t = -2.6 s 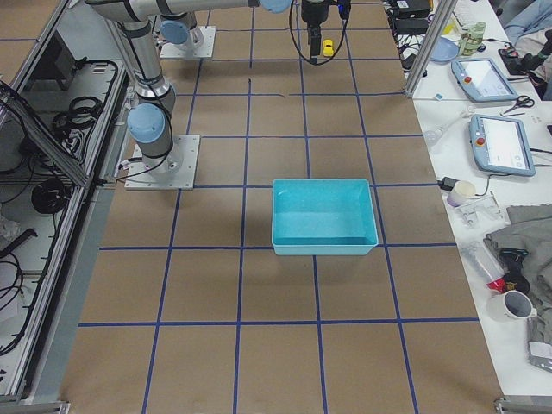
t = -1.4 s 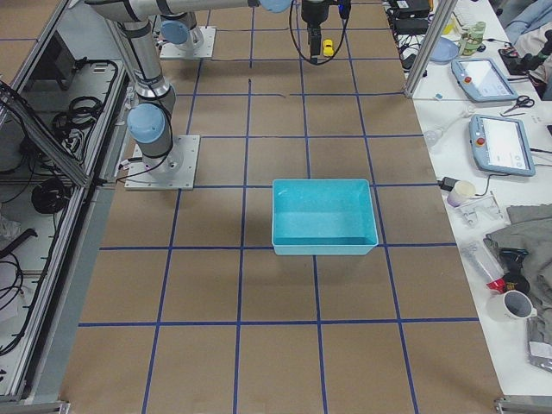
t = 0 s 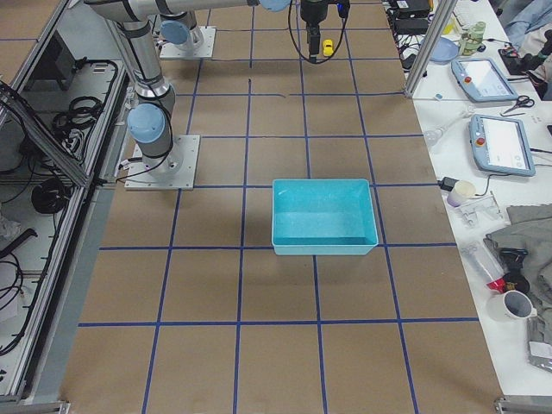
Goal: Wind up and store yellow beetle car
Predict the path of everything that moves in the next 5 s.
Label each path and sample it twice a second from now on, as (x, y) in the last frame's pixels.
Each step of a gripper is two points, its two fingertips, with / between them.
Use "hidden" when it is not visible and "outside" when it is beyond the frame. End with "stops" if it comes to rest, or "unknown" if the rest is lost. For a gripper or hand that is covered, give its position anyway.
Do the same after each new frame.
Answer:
robot's left gripper: outside outside outside outside (309, 3)/(326, 8) (315, 17)/(333, 22) (318, 28)/(336, 32) (322, 39)/(339, 41) (321, 43)/(339, 45) (319, 45)/(336, 48) (322, 48)/(335, 50)

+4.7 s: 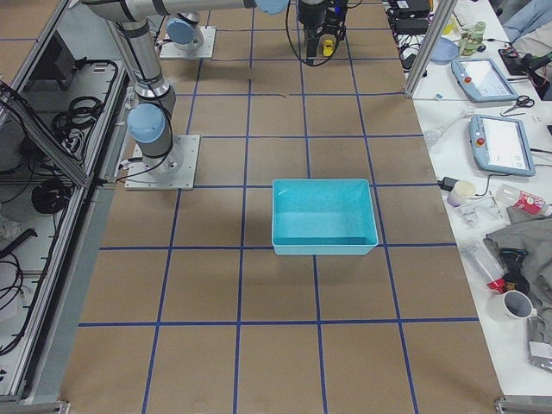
robot's left gripper: (319, 46)/(336, 49) (326, 49)/(335, 50) (329, 48)/(337, 49) (328, 52)/(336, 53) (323, 58)/(331, 59) (324, 59)/(332, 60) (324, 59)/(332, 60) (325, 57)/(333, 58) (325, 56)/(333, 56) (326, 52)/(334, 52) (325, 51)/(333, 52)

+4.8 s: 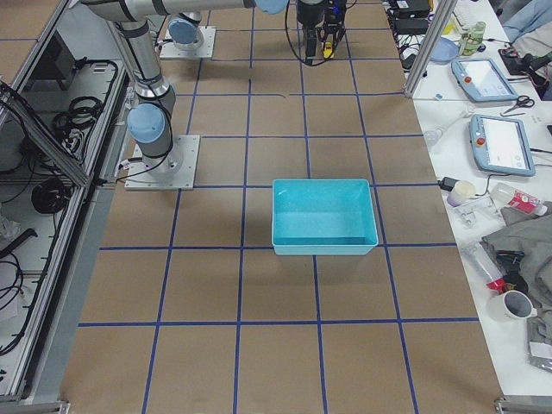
yellow beetle toy car: (328, 50) (327, 50) (326, 48) (326, 46) (326, 45) (326, 45) (327, 53) (329, 70) (331, 86) (333, 102) (335, 118)
robot's left gripper: (325, 51)/(333, 52) (325, 51)/(332, 52) (324, 50)/(332, 50) (323, 48)/(331, 48) (322, 47)/(330, 48) (322, 46)/(330, 47) (322, 44)/(335, 44) (322, 34)/(339, 35) (319, 2)/(335, 8) outside outside

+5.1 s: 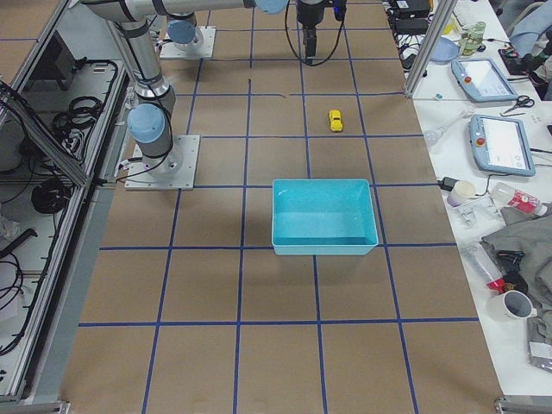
robot's right gripper: (307, 46)/(309, 64) (308, 48)/(311, 66) (315, 72)/(326, 88) (307, 84)/(321, 98) (295, 92)/(308, 104) (305, 101)/(325, 106) (320, 108)/(342, 105) (326, 115)/(347, 112) (324, 118)/(344, 117) (324, 117)/(343, 117) (330, 118)/(339, 117)

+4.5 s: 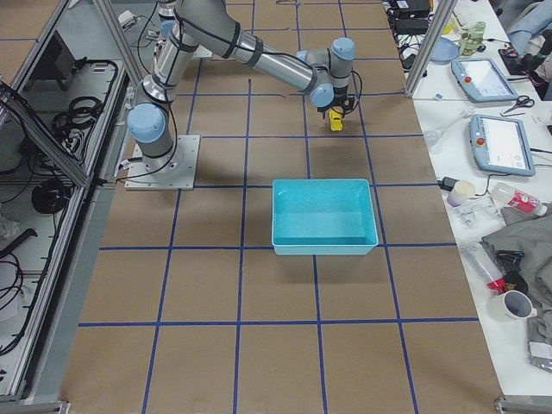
yellow beetle toy car: (336, 121) (341, 117) (346, 113) (354, 138) (346, 167) (332, 195) (321, 216) stops
robot's right gripper: (325, 117)/(343, 117) (330, 118)/(339, 117) (340, 110)/(350, 109) (351, 131)/(362, 131) (343, 176)/(355, 176) (324, 205)/(335, 206) (314, 213)/(325, 213) (309, 210)/(329, 211) (308, 170)/(336, 176) (301, 105)/(324, 119) (300, 66)/(312, 82)

